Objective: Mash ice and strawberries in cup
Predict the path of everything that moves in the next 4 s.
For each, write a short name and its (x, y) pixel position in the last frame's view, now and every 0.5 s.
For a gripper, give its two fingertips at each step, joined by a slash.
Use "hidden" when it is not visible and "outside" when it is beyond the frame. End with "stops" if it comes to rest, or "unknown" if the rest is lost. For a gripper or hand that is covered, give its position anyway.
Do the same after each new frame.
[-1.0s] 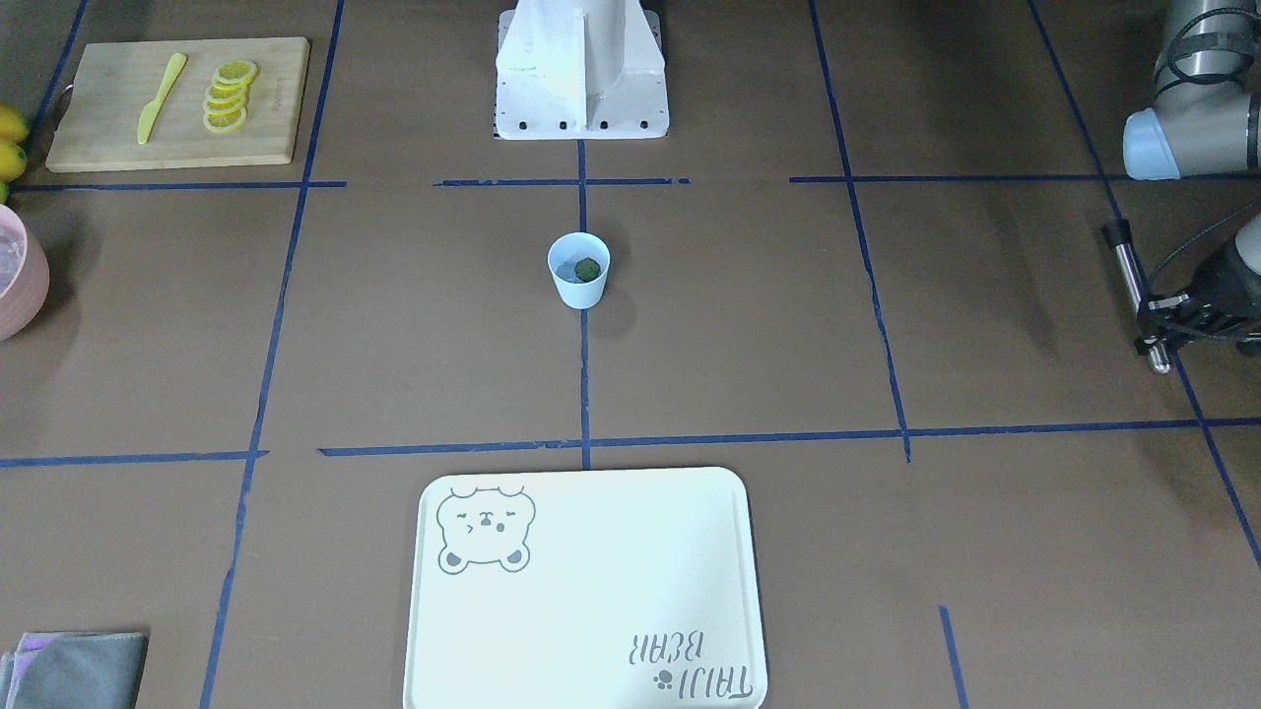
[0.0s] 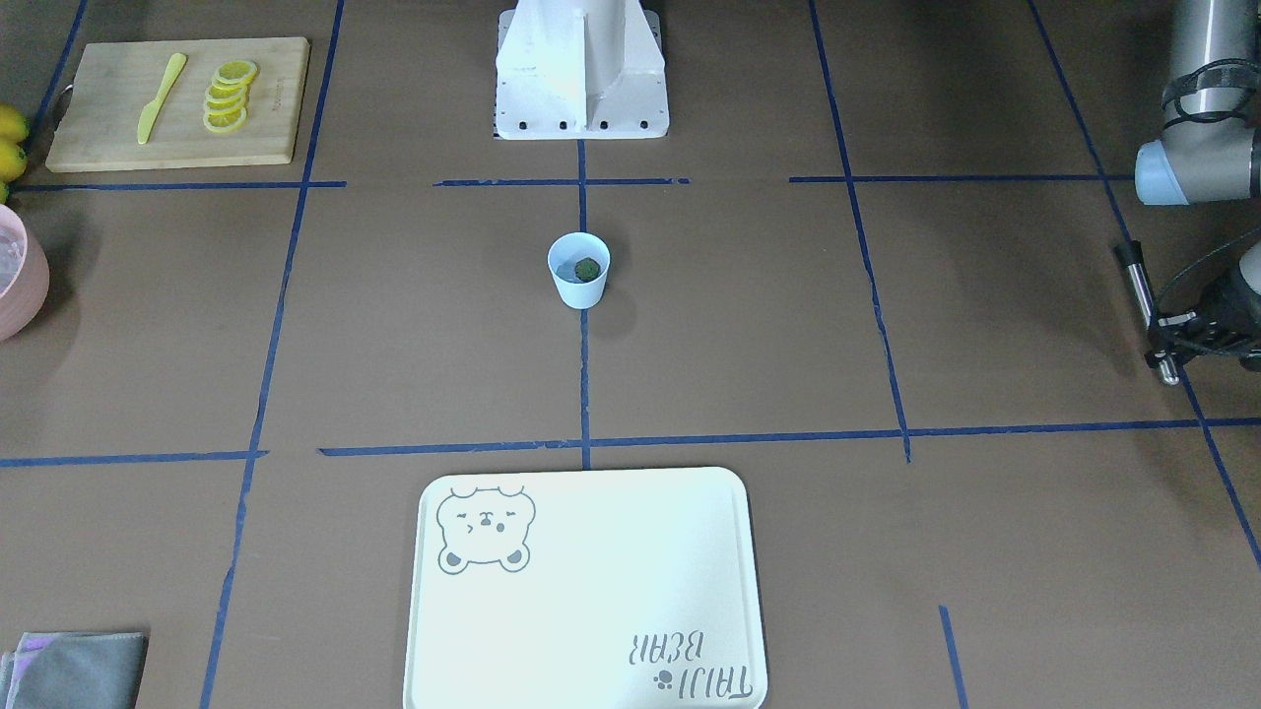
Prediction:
robot's left gripper: (1166, 365)/(1146, 365) (1193, 360)/(1132, 359) (1213, 361)/(1147, 359) outside/(1232, 327) outside outside outside stops

